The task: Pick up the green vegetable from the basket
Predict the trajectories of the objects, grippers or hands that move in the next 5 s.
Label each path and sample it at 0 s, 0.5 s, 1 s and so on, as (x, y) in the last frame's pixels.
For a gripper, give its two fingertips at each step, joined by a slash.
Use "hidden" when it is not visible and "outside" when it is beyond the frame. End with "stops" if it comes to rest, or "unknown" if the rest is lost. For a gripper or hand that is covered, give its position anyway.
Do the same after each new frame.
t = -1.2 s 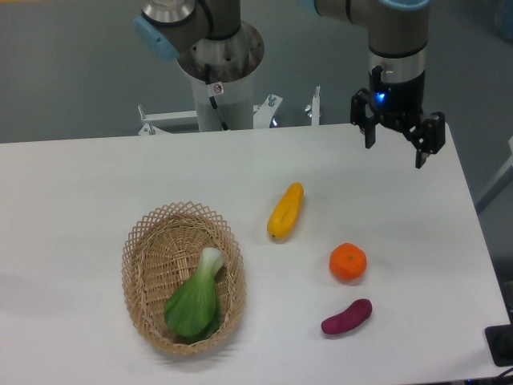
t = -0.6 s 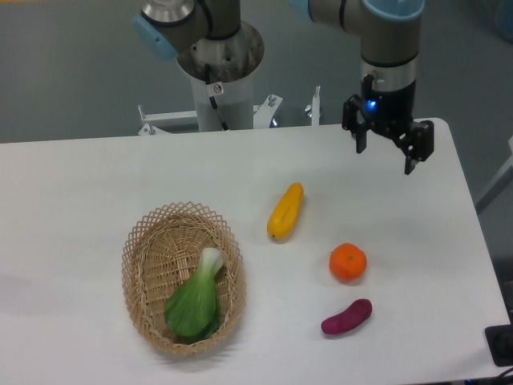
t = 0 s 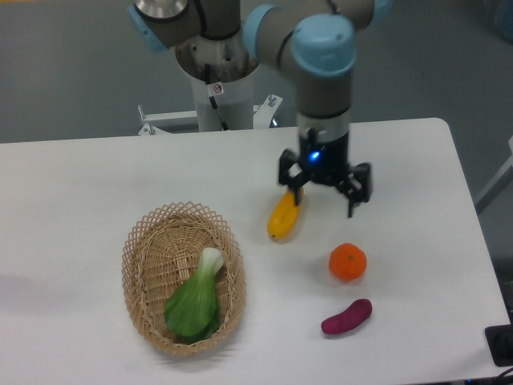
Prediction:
green bok choy: (195, 299) (195, 299) (195, 299) (195, 299) (195, 299) (192, 301) (195, 301) (223, 292) (275, 268) (327, 243) (367, 224)
gripper: (350, 212)/(302, 201) (267, 248)/(223, 234) (233, 268)/(194, 250) (225, 273)/(187, 255) (222, 275)/(189, 259) (215, 274)/(197, 265) (213, 272)/(200, 265) (243, 267)/(228, 260) (326, 232)/(309, 225) (385, 200)/(369, 193) (390, 199)/(374, 191)

